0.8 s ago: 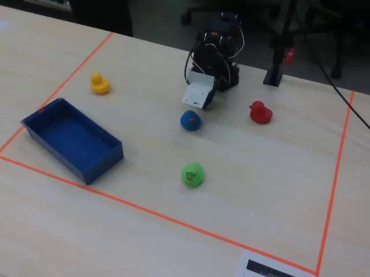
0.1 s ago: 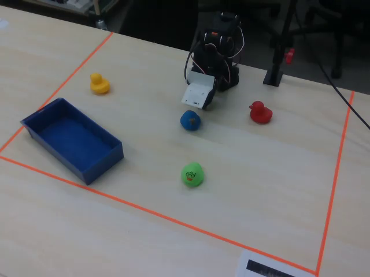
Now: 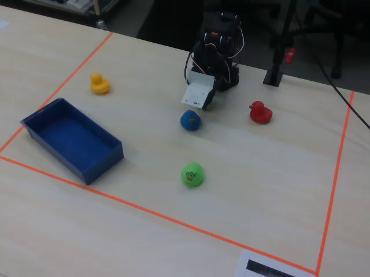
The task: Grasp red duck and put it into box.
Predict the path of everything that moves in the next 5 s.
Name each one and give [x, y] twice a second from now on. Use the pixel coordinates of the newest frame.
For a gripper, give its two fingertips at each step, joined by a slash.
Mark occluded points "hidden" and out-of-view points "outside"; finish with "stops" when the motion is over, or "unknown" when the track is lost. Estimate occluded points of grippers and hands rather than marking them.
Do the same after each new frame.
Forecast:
red rubber duck: [261, 113] [261, 113] [261, 113] [261, 113] [261, 113] [261, 113] [261, 113] [261, 113] [259, 113] [252, 110] [208, 99]
gripper: [200, 109]/[200, 109] [200, 109]/[200, 109] [200, 109]/[200, 109] [200, 109]/[200, 109] [198, 109]/[198, 109] [228, 97]/[237, 97] [249, 101]/[265, 99] [247, 108]/[264, 106] [249, 113]/[266, 111] [248, 111]/[252, 111] [219, 101]/[223, 101]

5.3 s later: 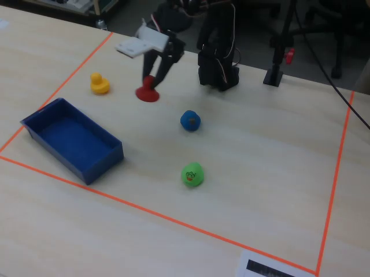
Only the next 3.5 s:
red rubber duck: [148, 91] [111, 105] [75, 120] [70, 128] [72, 135] stops
gripper: [150, 89]/[153, 90] [74, 69]/[75, 71] [65, 111]/[65, 112] [69, 129]/[70, 132] [53, 117]/[54, 126] [139, 70]/[139, 70] [199, 92]/[199, 92] [202, 110]/[202, 110]

